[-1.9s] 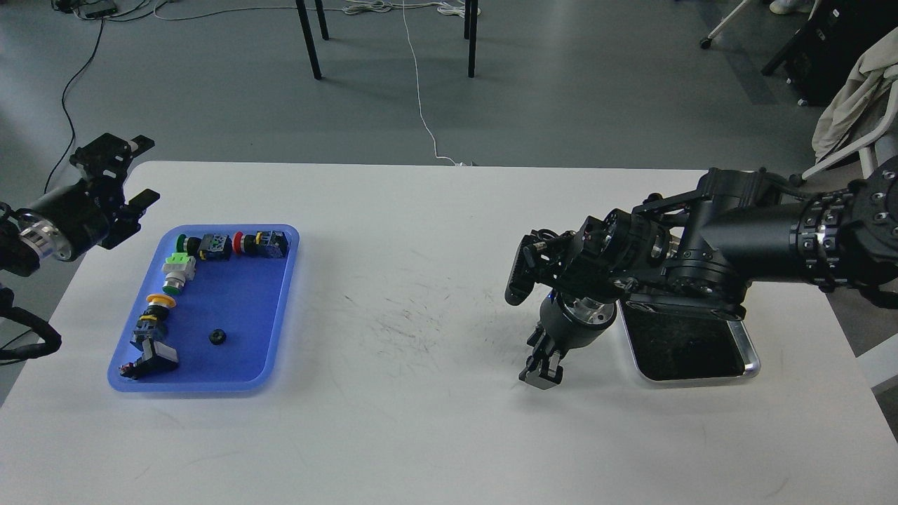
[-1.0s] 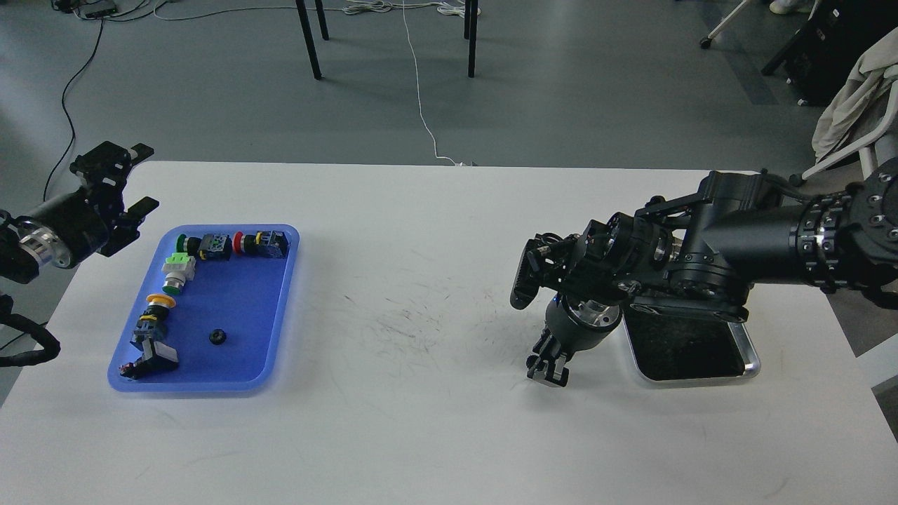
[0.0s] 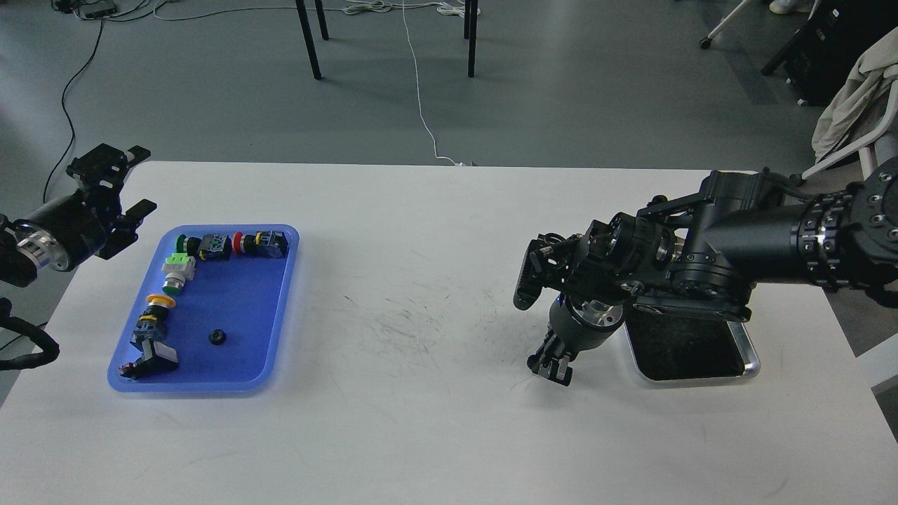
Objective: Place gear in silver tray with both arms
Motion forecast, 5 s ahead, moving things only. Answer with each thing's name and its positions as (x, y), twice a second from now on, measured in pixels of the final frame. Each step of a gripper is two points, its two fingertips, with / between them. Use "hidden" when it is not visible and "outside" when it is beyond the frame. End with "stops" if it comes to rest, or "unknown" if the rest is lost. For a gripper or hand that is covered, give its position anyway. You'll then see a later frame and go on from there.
small black gear: (533, 362) (547, 314) (632, 280) (680, 268) (688, 273) (674, 277) (658, 277) stops
robot's left gripper: (137, 152)/(146, 202) (136, 156)/(145, 205) (136, 157)/(145, 206) (131, 162)/(139, 211) (123, 161)/(131, 211) (114, 158)/(123, 208) (113, 158)/(123, 208) (111, 159)/(121, 209) (110, 160)/(119, 210) (116, 158)/(126, 208) (103, 154)/(115, 205)
robot's right gripper: (543, 370)/(545, 362) (552, 336)/(553, 331) (645, 275)/(646, 274) (697, 280)/(697, 279) (696, 279)/(697, 279) (678, 283)/(681, 279) (656, 284)/(676, 265) (629, 245)/(660, 229) (663, 92)/(694, 106) outside/(800, 34) outside

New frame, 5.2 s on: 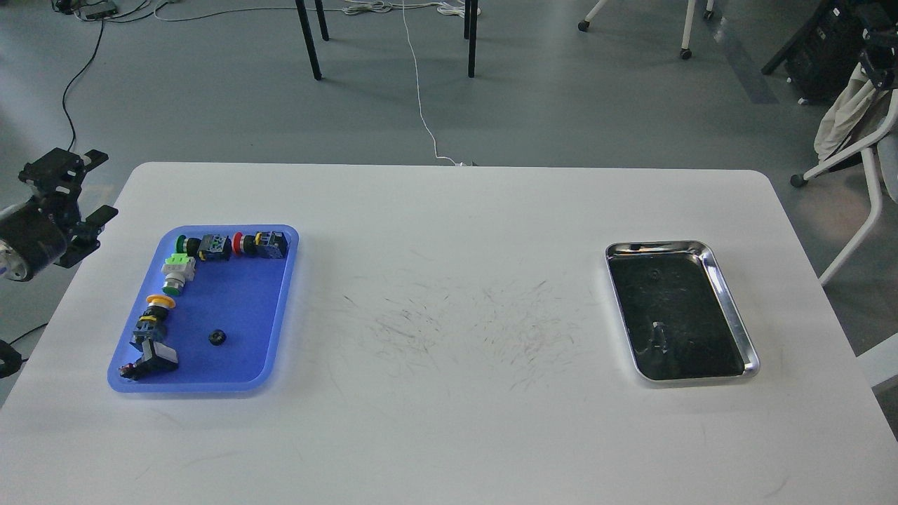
robot's left gripper: (95, 156)/(107, 207) (84, 162)/(95, 213) (58, 158)/(57, 209) (17, 113)/(14, 165) (90, 169)/(58, 196) (102, 191)/(60, 203) (147, 212)/(106, 215) (220, 258)/(181, 239) (217, 279)/(176, 255) (262, 312)/(229, 277) (255, 330)/(226, 299)
robot's right gripper: outside/(866, 2) outside/(868, 44) (884, 12)/(834, 71) (797, 85)/(759, 137) (741, 109)/(707, 158) (743, 112)/(709, 161) (740, 116)/(708, 165) (747, 115)/(714, 164) (748, 116)/(715, 165) (755, 114)/(722, 163) (766, 110)/(733, 160)

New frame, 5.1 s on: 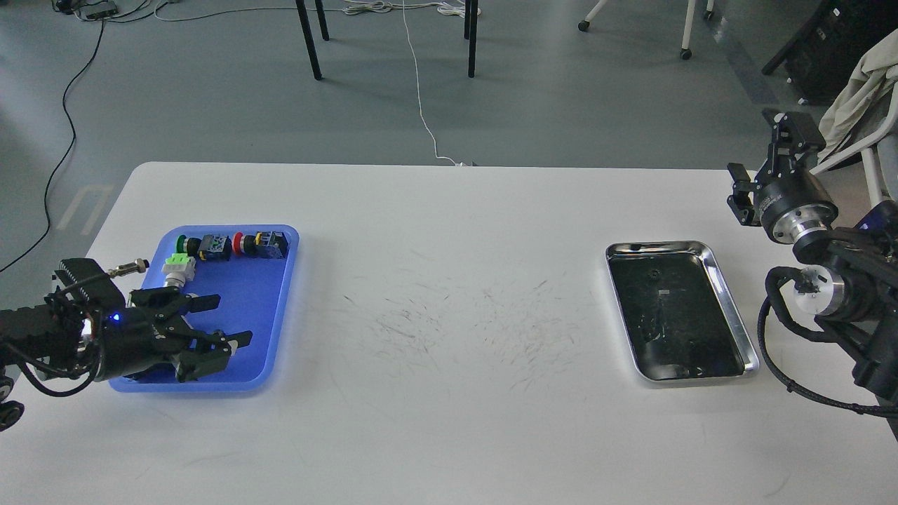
small black gear: (217, 337) hidden (217, 337) (217, 337) (218, 337) (219, 338) (218, 337) (285, 305) (382, 275) (476, 304) (533, 328)
robot's left gripper: (248, 334)/(223, 307) (245, 343)/(220, 317) (238, 342)/(216, 319) (229, 337)/(210, 319) (225, 344)/(207, 329) (226, 351)/(215, 341) (222, 341)/(216, 335) (246, 279)/(241, 275) (376, 256)/(374, 253) (478, 306)/(476, 302) (560, 341)/(557, 337)

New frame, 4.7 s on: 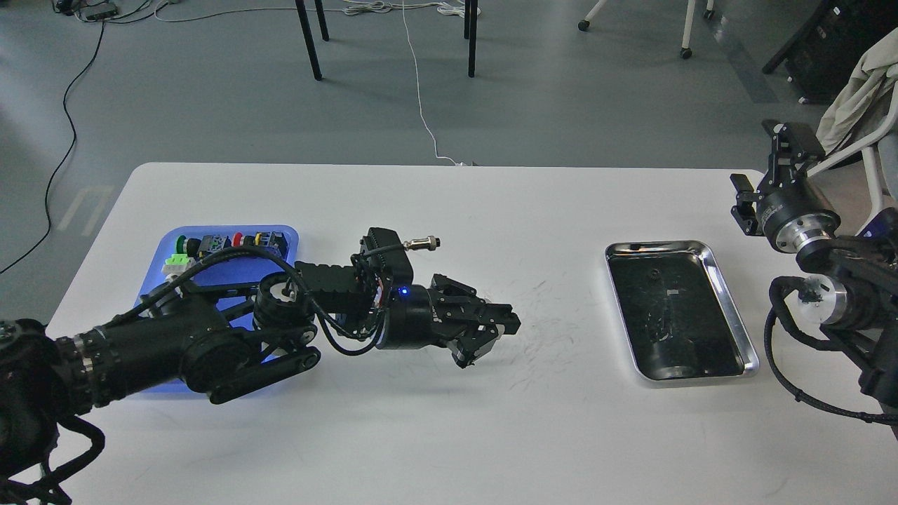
small black gear: (512, 323) (553, 334) (526, 317) (530, 319) (530, 320) (524, 335) stops
robot's left gripper: (512, 321)/(510, 317) (558, 335)/(555, 331) (528, 317)/(525, 313) (532, 320)/(527, 315) (535, 322)/(526, 312) (538, 321)/(524, 308) (557, 269)/(530, 253) (482, 129)/(449, 130) (278, 55)/(254, 88) (179, 100)/(173, 145) (138, 87)/(156, 140)
robot's right gripper: (767, 122)/(736, 171) (774, 115)/(742, 165) (774, 114)/(742, 164) (775, 115)/(742, 165) (774, 114)/(742, 164) (775, 115)/(742, 165) (772, 114)/(740, 165) (818, 77)/(780, 134) (762, 66)/(742, 124) (674, 96)/(683, 139) (591, 154)/(622, 166)

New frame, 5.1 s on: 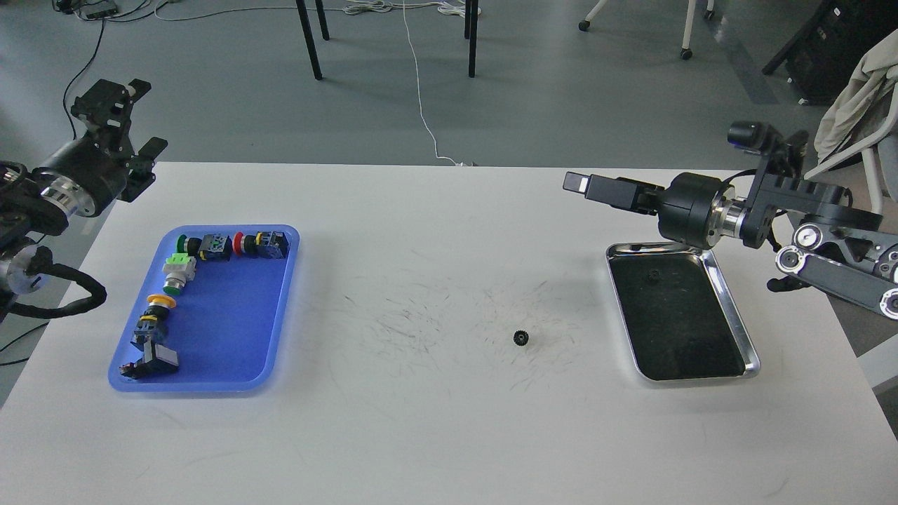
small black gear: (521, 338) (521, 338) (521, 338) hidden (521, 338) (521, 338) (521, 338) (521, 338) (537, 316) (555, 291) (598, 262)
robot's right gripper: (572, 173)/(604, 181) (541, 239)/(577, 230) (526, 287)/(556, 256) (498, 334)/(517, 294) (518, 342)/(532, 307) (507, 356)/(520, 321) (521, 355)/(533, 323) (523, 353)/(530, 331) (523, 350)/(527, 336) (528, 333)/(528, 332) (597, 267)/(597, 267)

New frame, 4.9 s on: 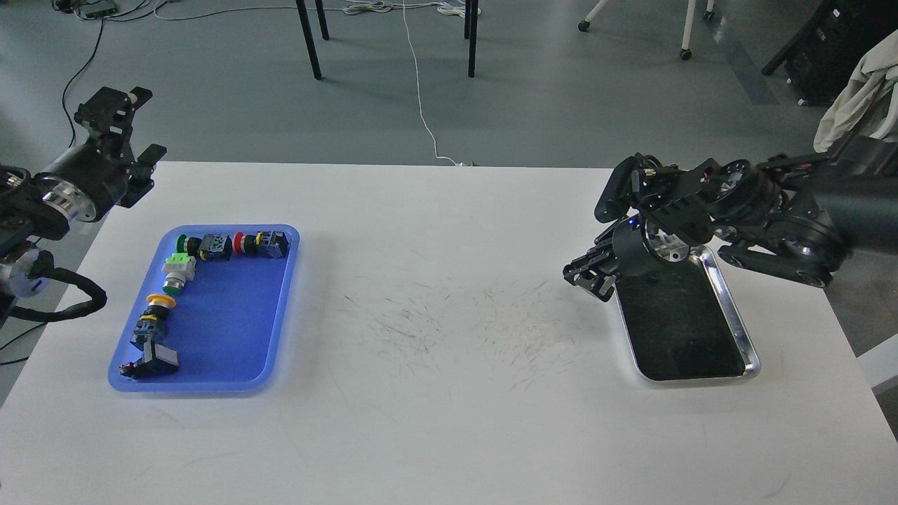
small black gear: (570, 271) (640, 279) (676, 307) (666, 314) (659, 312) stops
robot's left gripper: (139, 94)/(155, 146) (145, 97)/(161, 149) (140, 98)/(156, 150) (140, 99)/(156, 151) (130, 102)/(147, 154) (113, 109)/(130, 162) (100, 103)/(120, 156) (86, 67)/(120, 124) (123, 49)/(158, 107) (138, 7)/(176, 68) (165, 28)/(195, 86)
robot's right gripper: (575, 277)/(575, 277) (671, 304)/(672, 303) (687, 319)/(688, 317) (675, 322)/(690, 302) (633, 285)/(662, 258) (615, 164)/(652, 159) (667, 68)/(693, 95) (724, 24)/(719, 78) (744, 12)/(720, 70) (749, 20)/(719, 80) (734, 29)/(703, 90)

